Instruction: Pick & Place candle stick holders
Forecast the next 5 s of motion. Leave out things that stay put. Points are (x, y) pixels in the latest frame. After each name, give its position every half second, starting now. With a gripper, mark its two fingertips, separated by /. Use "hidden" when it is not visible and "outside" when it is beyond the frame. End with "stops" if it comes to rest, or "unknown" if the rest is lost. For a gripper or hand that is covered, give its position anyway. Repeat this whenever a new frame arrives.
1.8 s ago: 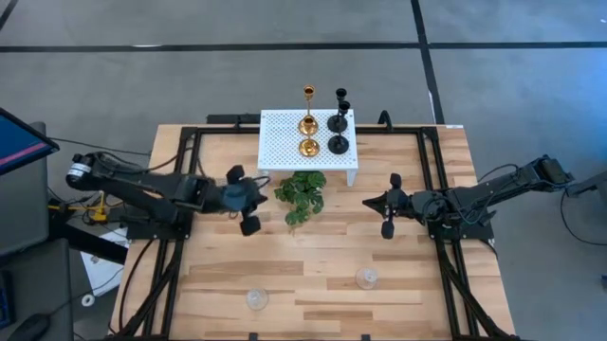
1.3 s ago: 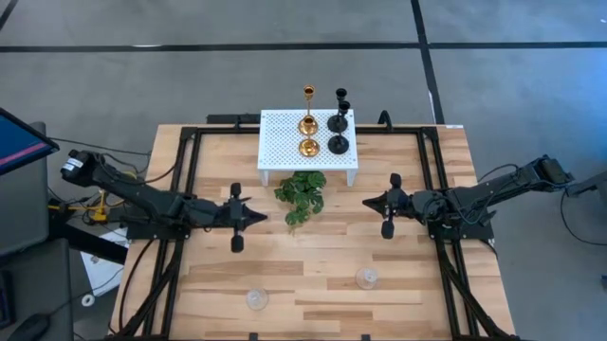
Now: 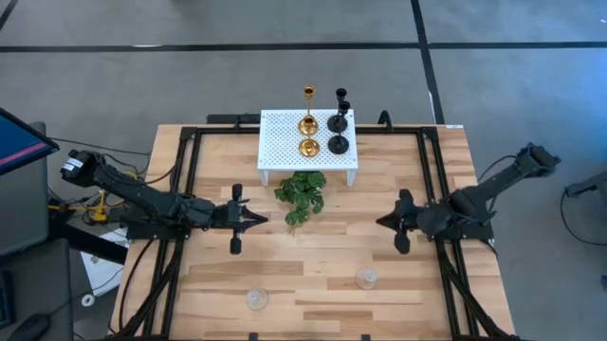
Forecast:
clear glass candlestick holder: (367, 278) (367, 278) (367, 278) (367, 278) (367, 278) (367, 278) (367, 278) (368, 278) (365, 265) (351, 246) (332, 229)
robot's left gripper: (268, 219)/(268, 220) (268, 219)/(268, 220) (268, 219)/(268, 220) (268, 219)/(268, 220) (268, 219)/(268, 220) (268, 219)/(268, 220) (268, 219)/(268, 220) (268, 219)/(268, 220) (268, 218)/(268, 219) (274, 215)/(274, 215) (292, 214)/(292, 215)
robot's right gripper: (376, 221)/(376, 221) (385, 248)/(385, 248) (386, 262)/(386, 262) (380, 259)/(380, 259) (373, 272)/(373, 272) (375, 274)/(378, 267) (373, 272)/(375, 266) (373, 276)/(375, 272) (369, 266)/(370, 265) (348, 249)/(348, 248) (328, 225)/(327, 225)

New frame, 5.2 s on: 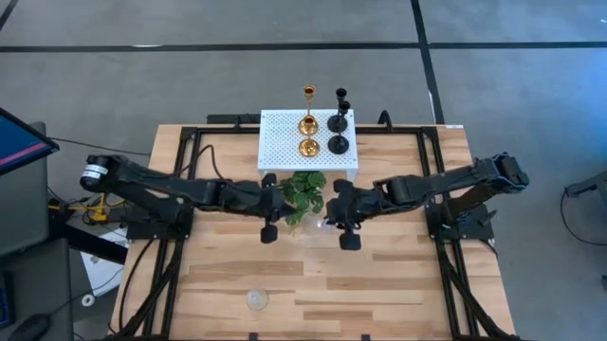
clear glass candlestick holder: (325, 224) (322, 222) (319, 221) (318, 220) (317, 219) (317, 219) (313, 217) (297, 191) (281, 146) (277, 117) (280, 116)
robot's left gripper: (296, 210)/(296, 212) (309, 210)/(309, 223) (320, 214)/(319, 231) (323, 216)/(322, 229) (324, 216)/(323, 227) (321, 217)/(321, 227) (321, 216)/(321, 225) (306, 186)/(307, 195) (284, 135)/(288, 142) (279, 110)/(284, 115) (285, 109)/(290, 113)
robot's right gripper: (326, 222)/(325, 221) (322, 219)/(322, 218) (321, 219)/(321, 218) (320, 218)/(320, 218) (320, 218)/(320, 216) (325, 219)/(324, 212) (344, 219)/(343, 208) (362, 223)/(362, 222) (365, 229)/(365, 229) stops

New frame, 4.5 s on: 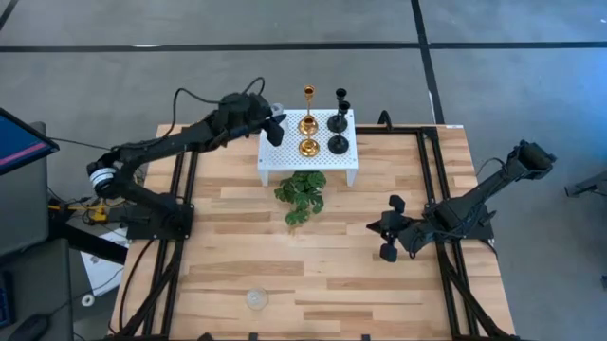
clear glass candlestick holder: (277, 117) (280, 116) (283, 116) (282, 117) (283, 117) (289, 134) (289, 134) (289, 134) (289, 134) (288, 131) (287, 128)
robot's left gripper: (279, 110)/(284, 115) (285, 109)/(290, 113) (283, 109)/(288, 114) (281, 110)/(288, 115) (280, 108)/(289, 115) (270, 119)/(278, 128) (264, 144)/(268, 150) (294, 150)/(294, 150) (302, 144)/(302, 144) (298, 138)/(298, 138) (293, 129)/(293, 129)

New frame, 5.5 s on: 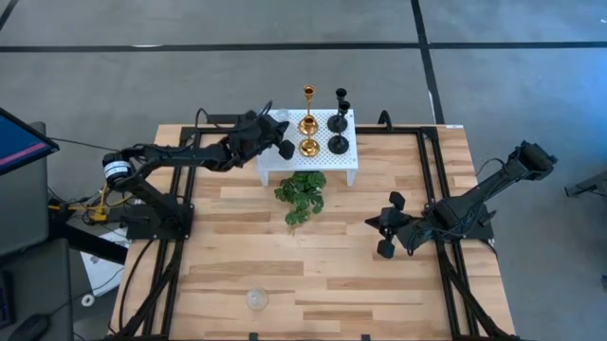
robot's left gripper: (288, 123)/(288, 123) (291, 125)/(291, 125) (285, 155)/(285, 155) (261, 214)/(261, 214) (243, 242)/(243, 242) (234, 253)/(234, 253) (231, 265)/(231, 266) (234, 264)/(233, 266) (240, 257)/(235, 268) (246, 262)/(236, 279) (254, 267)/(244, 285)
robot's right gripper: (366, 221)/(366, 221) (366, 221)/(366, 221) (366, 222)/(366, 222) (365, 222)/(365, 222) (364, 223)/(364, 223) (358, 223)/(358, 223) (355, 215)/(355, 215) stops

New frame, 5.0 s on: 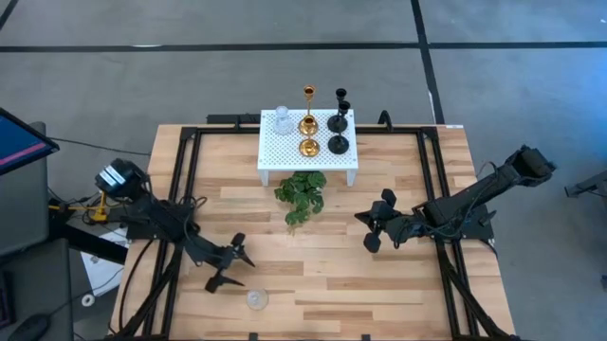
clear glass candlestick holder: (257, 298) (257, 298) (257, 298) (257, 298) (257, 298) (258, 298) (259, 297) (260, 294) (264, 287) (268, 265) (276, 238)
robot's left gripper: (254, 267)/(244, 285) (258, 284)/(245, 300) (261, 287)/(247, 303) (263, 290)/(250, 306) (266, 292)/(253, 308) (266, 294)/(256, 307) (265, 297)/(259, 305) (265, 297)/(259, 304) (271, 286)/(266, 294) (275, 264)/(271, 272) (281, 233)/(279, 241)

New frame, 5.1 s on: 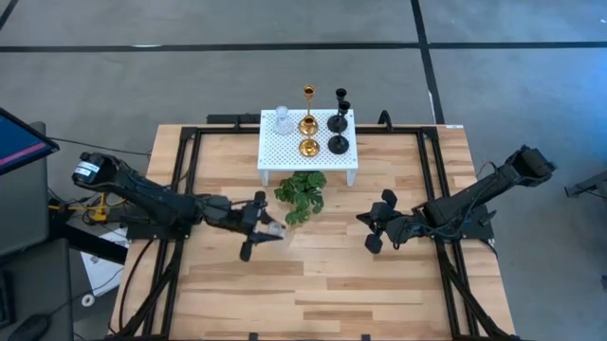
clear glass candlestick holder: (278, 233) (278, 204) (279, 176) (279, 147) stops
robot's left gripper: (284, 228)/(282, 237) (291, 171)/(294, 179) (283, 142)/(287, 149) (282, 138)/(287, 144) (287, 138)/(291, 144) (284, 135)/(290, 142) (282, 132)/(292, 144) (282, 131)/(295, 148) stops

